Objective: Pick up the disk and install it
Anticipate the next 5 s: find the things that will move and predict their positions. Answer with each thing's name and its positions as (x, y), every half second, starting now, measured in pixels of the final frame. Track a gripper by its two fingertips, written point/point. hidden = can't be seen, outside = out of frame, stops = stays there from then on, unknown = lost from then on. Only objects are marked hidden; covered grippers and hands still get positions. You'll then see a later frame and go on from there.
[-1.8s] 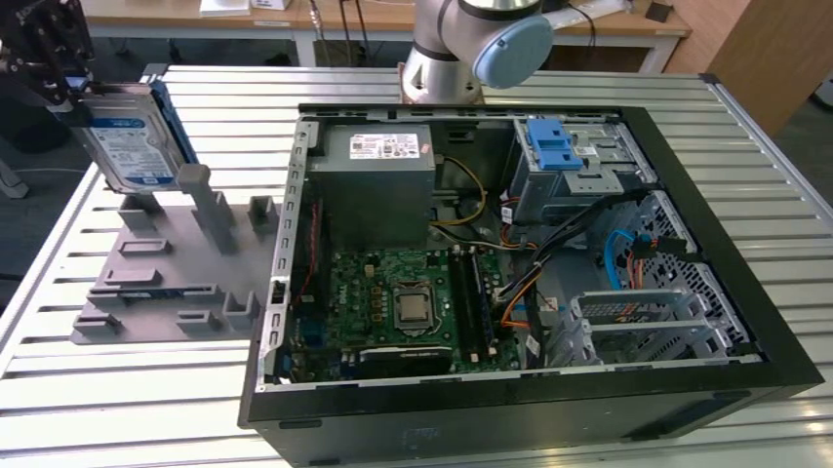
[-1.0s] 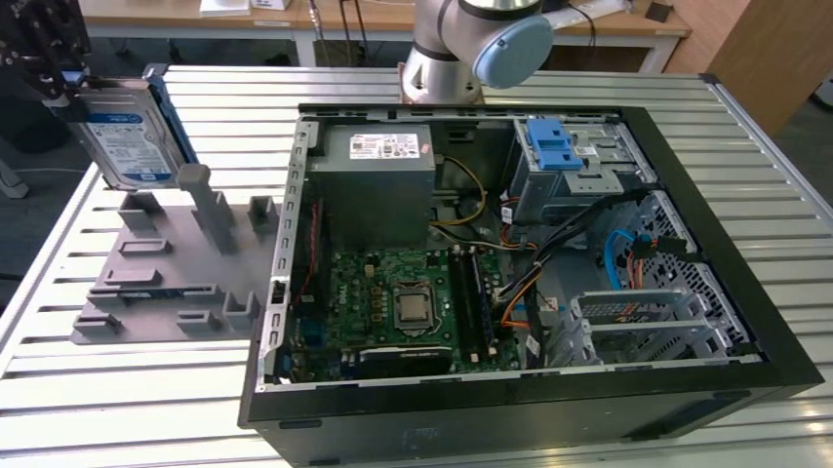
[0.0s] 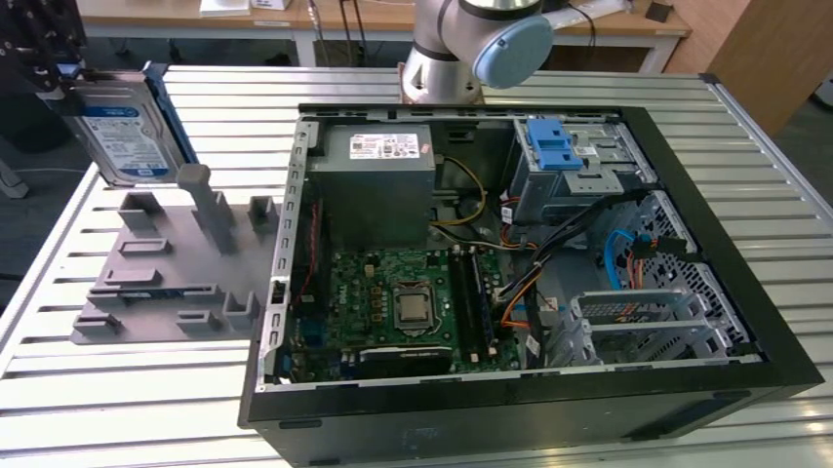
hard disk in blue caddy: (126, 127) (125, 125) (123, 122) (121, 119) (120, 116) (118, 114) (116, 111) (115, 108) (113, 106) stops
gripper: (88, 103)/(77, 119) (86, 101)/(75, 116) (85, 98)/(74, 114) (83, 96)/(72, 111) (81, 93)/(70, 108) (79, 90)/(68, 105) (77, 87)/(66, 103) (75, 84)/(64, 100) (73, 81)/(61, 96) (71, 77)/(59, 93) (69, 74)/(57, 90)

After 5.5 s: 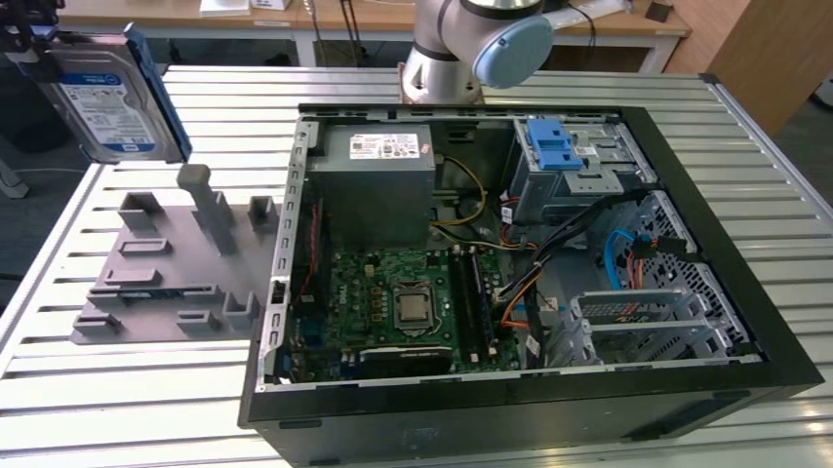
hard disk in blue caddy: (109, 97) (106, 94) (104, 89) (102, 84) (98, 78) (95, 74) (92, 69) (89, 62) (86, 56) (83, 51) (79, 44)
gripper: (67, 71)/(55, 86) (65, 67)/(52, 83) (61, 62)/(49, 78) (57, 55)/(44, 71) (53, 49)/(39, 64) (49, 43)/(35, 58) (45, 36)/(31, 51) (40, 29)/(26, 44) (35, 21)/(20, 36) (30, 14)/(15, 29) (25, 6)/(9, 20)

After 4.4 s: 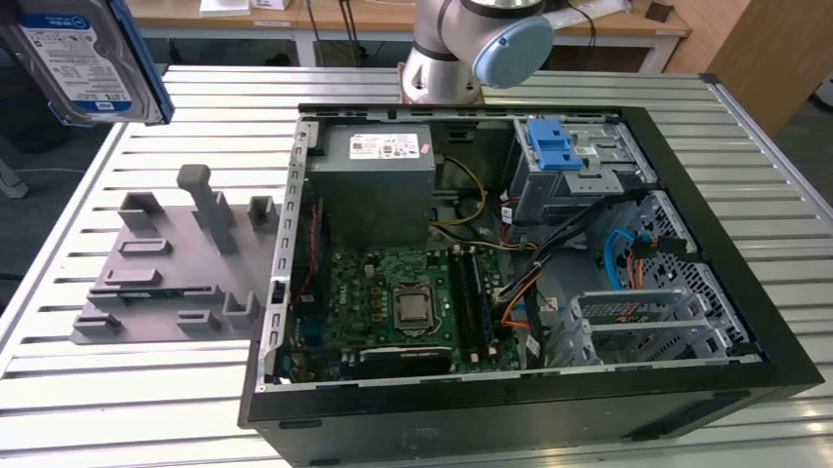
hard disk in blue caddy: (83, 52) (80, 45) (77, 39) (74, 32) (71, 25) (68, 20) (66, 18) (64, 19) (63, 23) (60, 28) (58, 33)
gripper: (31, 15)/(16, 30) (26, 8)/(11, 22) outside/(4, 13) outside outside outside outside outside outside outside outside

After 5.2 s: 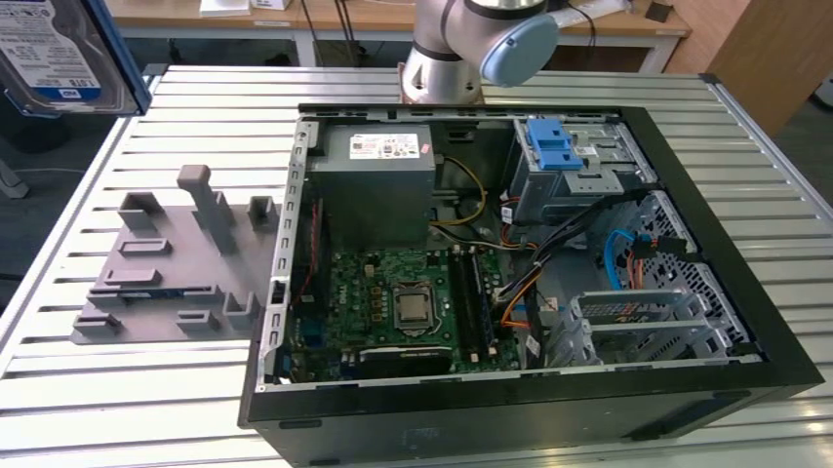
hard disk in blue caddy: (57, 35) (62, 35) (66, 36) (65, 38) (66, 40) (67, 42) (69, 44) (73, 46) (77, 48) (81, 50) (86, 51)
gripper: outside outside outside outside outside outside outside outside outside/(1, 12) stops

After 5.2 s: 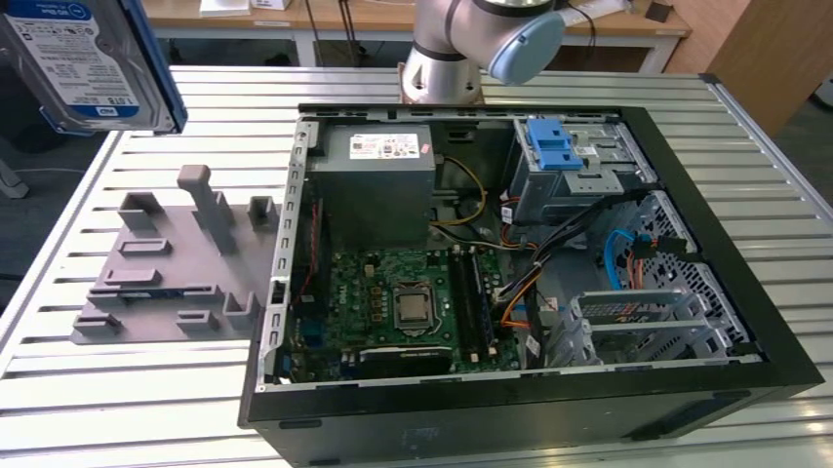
hard disk in blue caddy: (87, 52) (91, 56) (99, 59) (107, 62) (116, 65) (126, 66) (137, 67) (148, 68) (156, 68) (165, 69) (173, 70)
gripper: (20, 1)/(0, 18) (21, 5)/(1, 23) (31, 7)/(12, 25) (40, 10)/(22, 28) (50, 13)/(32, 31) (62, 14)/(44, 32) (75, 15)/(58, 33) (87, 15)/(71, 34) (97, 16)/(81, 34) (108, 16)/(93, 35) (116, 17)/(101, 35)

